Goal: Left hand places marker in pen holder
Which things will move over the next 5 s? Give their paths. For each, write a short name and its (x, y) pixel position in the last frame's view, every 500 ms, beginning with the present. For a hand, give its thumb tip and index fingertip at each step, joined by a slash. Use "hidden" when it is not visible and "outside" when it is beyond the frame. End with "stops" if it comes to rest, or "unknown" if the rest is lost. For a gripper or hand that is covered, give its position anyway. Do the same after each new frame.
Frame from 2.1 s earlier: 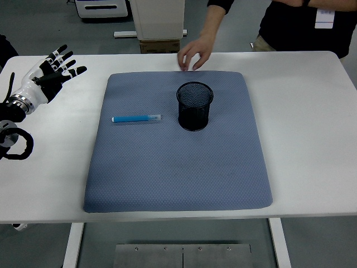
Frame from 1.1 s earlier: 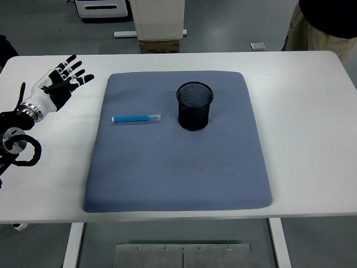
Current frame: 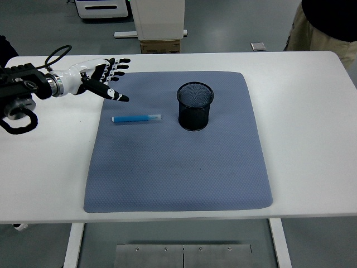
black and white robot hand: (128, 100)/(130, 60) (130, 131)/(151, 93) (128, 134)/(156, 100) (118, 133)/(142, 100) (126, 132)/(151, 99) (128, 131)/(152, 103) (132, 129)/(150, 112) (136, 128)/(153, 114) (140, 126)/(154, 116) (140, 126)/(153, 118) (142, 127)/(153, 120)

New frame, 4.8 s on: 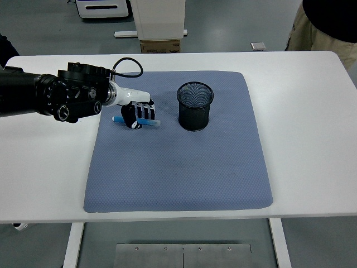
blue marker: (137, 121) (136, 122) (136, 123) (136, 123) (136, 123) (136, 121) (138, 113) (145, 98) (161, 83) (187, 73) (212, 79)
black and white robot hand: (141, 127)/(153, 119) (142, 128)/(153, 122) (143, 128)/(153, 122) (143, 128)/(153, 123) (142, 128)/(152, 124) (143, 126)/(152, 122) (145, 118)/(154, 114) (152, 103)/(161, 99) (167, 88)/(177, 82) (193, 77)/(204, 70) (219, 82)/(228, 74)

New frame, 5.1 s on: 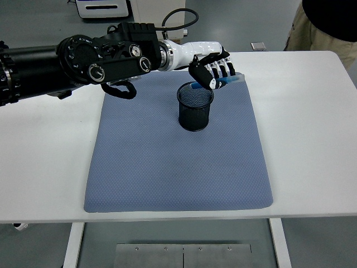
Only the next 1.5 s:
blue marker: (218, 82) (222, 81) (197, 99) (191, 103)
black and white robot hand: (224, 84)/(233, 75) (228, 82)/(236, 70) (223, 91)/(235, 43) (192, 67)/(192, 18)

